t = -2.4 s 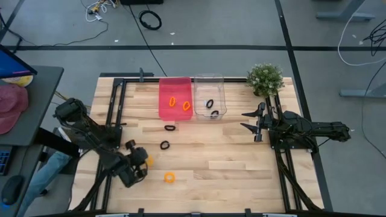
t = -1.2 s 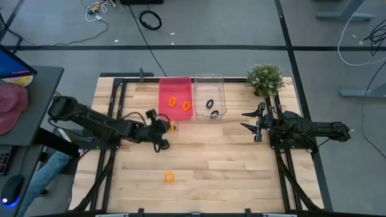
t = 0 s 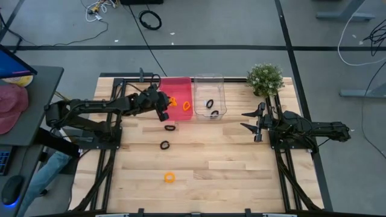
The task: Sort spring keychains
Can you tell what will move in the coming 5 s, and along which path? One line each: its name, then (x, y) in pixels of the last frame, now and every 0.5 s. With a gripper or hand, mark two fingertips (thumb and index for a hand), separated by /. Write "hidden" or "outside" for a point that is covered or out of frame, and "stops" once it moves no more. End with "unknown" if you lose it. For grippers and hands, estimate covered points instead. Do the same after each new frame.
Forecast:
orange spring keychain: (173, 103) (177, 112) stops
orange spring keychain: (169, 177) (169, 177) (169, 177) (169, 177) (169, 177) (169, 177) (170, 177) (171, 175) (173, 166) (174, 156) (173, 141)
robot's left gripper: (170, 98)/(171, 102) (167, 96)/(171, 105) (168, 107)/(170, 115) (167, 133)/(168, 142) (162, 153)/(161, 162) (166, 164)/(165, 174) (170, 165)/(169, 175) (169, 170)/(168, 174) (173, 168)/(173, 168) (176, 151)/(176, 151) (172, 138)/(172, 138)

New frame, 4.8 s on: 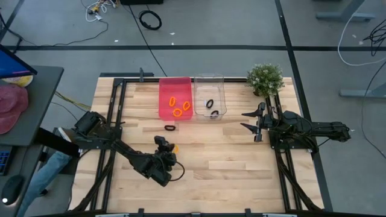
orange spring keychain: (174, 149) (170, 130) (167, 116) (167, 106) (167, 101) (166, 101) (170, 104) (176, 108) (179, 111) stops
robot's left gripper: (174, 144)/(174, 144) (167, 126)/(167, 126) (166, 112)/(166, 112) (167, 102)/(167, 102) (165, 95)/(166, 97) (163, 92)/(167, 99) (164, 95)/(167, 102) (163, 98)/(166, 105) (160, 118)/(160, 126) (158, 131)/(158, 139) (161, 136)/(162, 143)

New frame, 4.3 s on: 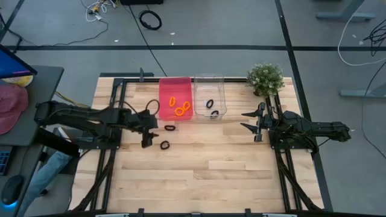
black spring keychain: (165, 145) (165, 145) (166, 145) (167, 145) (172, 144) (191, 131) (200, 106) (207, 93) (203, 99) (200, 107) (200, 107)
robot's left gripper: (158, 128)/(158, 135) (161, 136)/(162, 143) (164, 137)/(165, 144) (165, 139)/(165, 145) (171, 142)/(171, 142) (190, 128)/(190, 128) (194, 99)/(194, 99) (205, 89)/(205, 89) (202, 86)/(205, 92) (195, 106)/(197, 114) (177, 128)/(177, 135)

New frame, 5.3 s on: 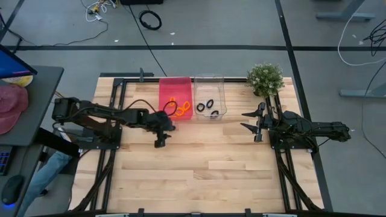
black spring keychain: (170, 128) (170, 128) (171, 128) (171, 129) (173, 132) (183, 134) (198, 114) (200, 88) (202, 85) (206, 97) (212, 111)
robot's left gripper: (171, 130)/(171, 136) (166, 124)/(167, 130) (169, 127)/(170, 132) (169, 130)/(169, 134) (170, 137)/(170, 137) (180, 141)/(180, 141) (197, 115)/(197, 115) (200, 91)/(200, 91) (204, 89)/(204, 89) (211, 94)/(212, 97) (211, 100)/(212, 106)

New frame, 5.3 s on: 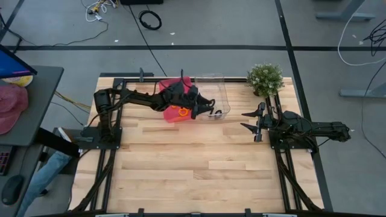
robot's left gripper: (211, 103)/(212, 109) (204, 121)/(204, 129) (170, 115)/(169, 123) (158, 111)/(158, 120) (146, 107)/(147, 116) (139, 109)/(138, 119) (144, 117)/(143, 127) (151, 124)/(150, 134) stops

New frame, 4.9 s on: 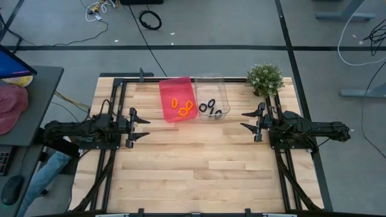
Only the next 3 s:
human hand: outside (5, 194)/(0, 190) (15, 190)/(5, 181) (22, 187)/(10, 176) stops

